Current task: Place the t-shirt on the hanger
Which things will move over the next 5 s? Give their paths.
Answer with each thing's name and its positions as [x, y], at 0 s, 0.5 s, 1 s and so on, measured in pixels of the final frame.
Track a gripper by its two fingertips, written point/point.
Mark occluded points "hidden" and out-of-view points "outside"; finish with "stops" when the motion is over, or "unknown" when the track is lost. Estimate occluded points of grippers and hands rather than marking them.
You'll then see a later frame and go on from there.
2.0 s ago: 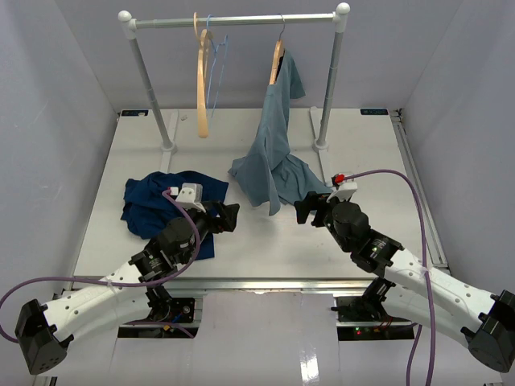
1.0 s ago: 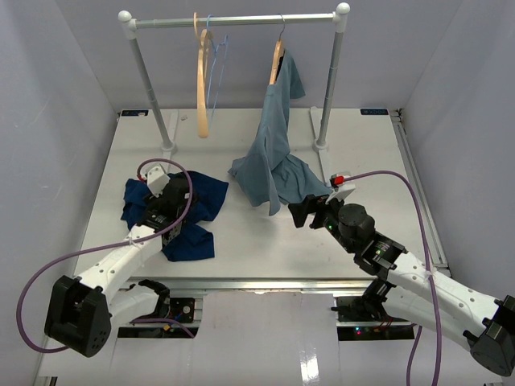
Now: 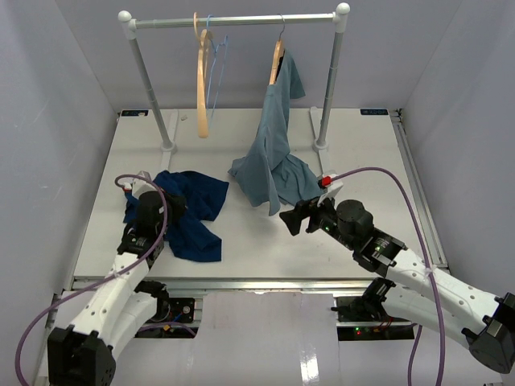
navy t-shirt: [182, 211] [195, 211] [205, 211] [206, 211] [208, 213] stops
robot's left gripper: [182, 197]/[182, 197] [207, 198]/[207, 198] [210, 201]/[210, 201] [206, 195]/[208, 194] [185, 201]/[200, 191] [187, 219]/[198, 206] [187, 223]/[195, 211] [177, 223]/[183, 207] [183, 237]/[188, 222] [183, 232]/[184, 231] [182, 231]/[182, 231]
robot's right gripper: [281, 213]/[303, 202] [248, 218]/[267, 202] [218, 220]/[234, 202] [219, 219]/[220, 218] [241, 195]/[242, 195] [247, 199]/[248, 198] stops

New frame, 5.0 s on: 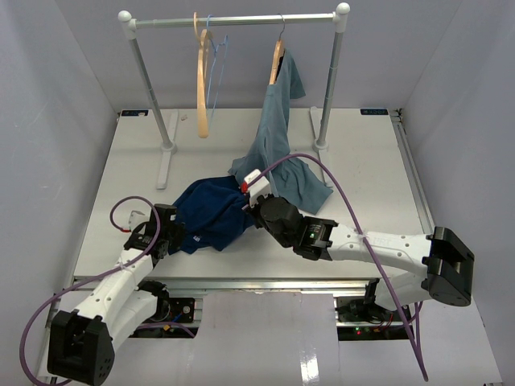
robot's left gripper: [182, 231]/[182, 231] [173, 211]/[173, 211] [165, 179]/[165, 179] [157, 186]/[166, 164] [155, 196]/[162, 172] [151, 200]/[160, 176] [151, 202]/[160, 178] [151, 201]/[160, 177] [161, 190]/[175, 170] [164, 147]/[186, 137] [170, 113]/[195, 109]
robot's right gripper: [248, 200]/[249, 199] [242, 199]/[243, 199] [235, 174]/[238, 172] [228, 202]/[242, 188] [223, 232]/[233, 221] [222, 240]/[231, 232] [216, 240]/[225, 231] [222, 234]/[231, 228] [229, 229]/[230, 228] [224, 226]/[224, 226] [234, 231]/[234, 231]

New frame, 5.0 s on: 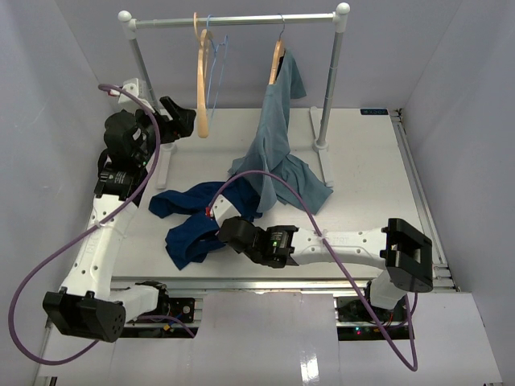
navy t-shirt: [207, 218] [207, 218] [207, 218] [207, 218] [207, 218] [207, 218] [208, 219] [209, 220] [209, 225] [218, 222] [222, 218]
beige plastic hanger: [203, 77] [203, 77] [202, 76] [199, 73] [197, 71] [196, 69] [184, 65] [174, 70] [172, 147] [189, 186] [195, 207]
grey-blue t-shirt with wooden hanger: [277, 148] [277, 148] [277, 148] [277, 148] [277, 148] [277, 148] [277, 148] [277, 148] [277, 148] [279, 141] [283, 131]
robot's left gripper: [168, 117]/[192, 112] [181, 96]/[205, 95] [181, 84]/[203, 84] [182, 83]/[202, 84] [190, 79]/[202, 80] [195, 79]/[199, 79] [185, 73]/[189, 73] [176, 79]/[180, 79] [171, 149]/[175, 149] [185, 195]/[189, 196] [188, 220]/[192, 222]
robot's right gripper: [232, 230]/[232, 230] [237, 233]/[237, 232] [238, 233]/[238, 233] [238, 233]/[238, 233] [238, 233]/[238, 233] [238, 233]/[238, 233] [238, 232]/[239, 232] [239, 231]/[239, 231] [243, 221]/[244, 221] [244, 178]/[245, 177] [253, 175]/[253, 174]

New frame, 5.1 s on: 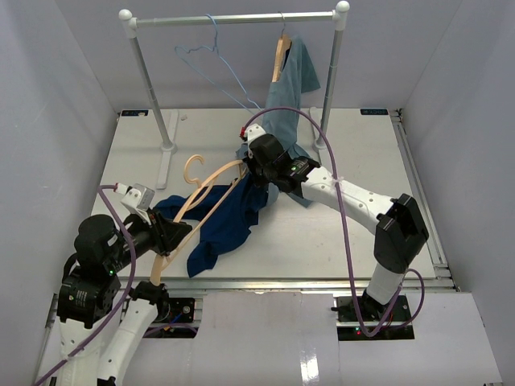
navy t-shirt: [222, 217] [226, 215] [227, 216] [229, 216] [230, 216] [232, 216] [234, 215] [237, 211] [240, 206] [244, 205] [248, 204]
beige plastic hanger: [196, 210] [202, 213] [202, 213] [203, 213] [203, 214] [205, 211] [204, 208] [206, 203] [207, 198] [203, 201] [212, 197]
robot's left gripper: [188, 223]/[191, 225] [190, 228]/[193, 230] [189, 227]/[192, 228] [193, 229]/[196, 231] [192, 231]/[195, 233] [194, 226]/[197, 227] [193, 225]/[196, 226] [198, 218]/[201, 219] [198, 216]/[201, 218] [192, 222]/[195, 224] [201, 211]/[204, 213]
robot's right gripper: [255, 173]/[255, 173] [261, 169]/[262, 168] [261, 168]/[261, 168] [262, 167]/[262, 166] [263, 165]/[264, 165] [263, 166]/[264, 165] [263, 166]/[264, 166] [261, 165]/[261, 165] [262, 157]/[263, 157] [265, 150]/[265, 150] [261, 148]/[261, 148]

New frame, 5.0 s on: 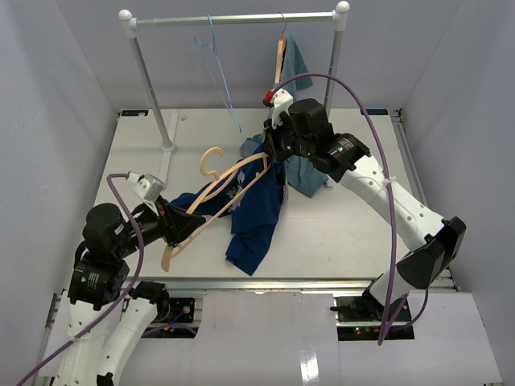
navy t-shirt: [248, 204] [243, 202] [248, 197] [243, 199] [245, 197] [245, 197] [250, 202] [251, 213] [253, 221] [264, 224] [270, 228]
beige plastic hanger: [212, 198] [202, 192] [212, 184] [218, 177] [227, 178] [232, 181] [237, 190] [245, 202] [248, 214] [256, 228] [278, 211]
robot's left gripper: [202, 214]/[204, 216] [192, 208]/[195, 210] [203, 200]/[205, 202] [204, 195]/[207, 197] [209, 200]/[211, 203] [213, 205]/[214, 208] [216, 216]/[217, 219] [219, 227]/[220, 231] [220, 236]/[221, 240] [222, 241]/[222, 244] [199, 175]/[212, 185]
robot's right gripper: [262, 147]/[262, 147] [263, 150]/[263, 149] [252, 140]/[253, 140] [221, 159]/[222, 158] [217, 173]/[218, 172] [214, 188]/[224, 173] [236, 185]/[250, 154] [252, 215]/[253, 184] [250, 219]/[249, 194] [251, 227]/[251, 222] [265, 205]/[267, 201]

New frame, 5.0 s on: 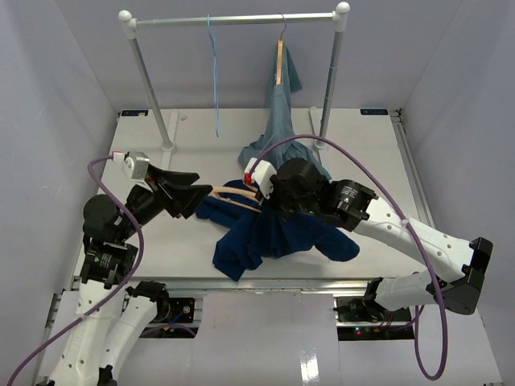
navy t-shirt: [270, 228] [268, 227] [265, 225] [263, 225] [261, 225] [260, 224] [266, 224] [268, 220] [267, 219] [266, 217] [263, 216]
beige plastic hanger: [278, 211] [270, 196] [261, 192] [258, 191] [258, 189] [257, 188] [267, 192] [285, 203] [282, 206] stops
robot's left gripper: [199, 175]/[212, 185] [215, 206]/[224, 207] [237, 221]/[243, 217] [239, 221]/[243, 217] [239, 226]/[243, 222] [242, 227]/[246, 224] [238, 199]/[238, 199] [212, 178]/[212, 178] [210, 167]/[210, 167] [205, 163]/[205, 163] [201, 157]/[201, 157]
robot's right gripper: [265, 205]/[267, 201] [264, 189]/[268, 186] [255, 185]/[258, 181] [254, 185]/[257, 182] [252, 183]/[255, 179] [251, 182]/[254, 179] [263, 189]/[266, 186] [288, 201]/[291, 198] [288, 207]/[291, 204] [288, 208]/[291, 204] [286, 211]/[289, 208]

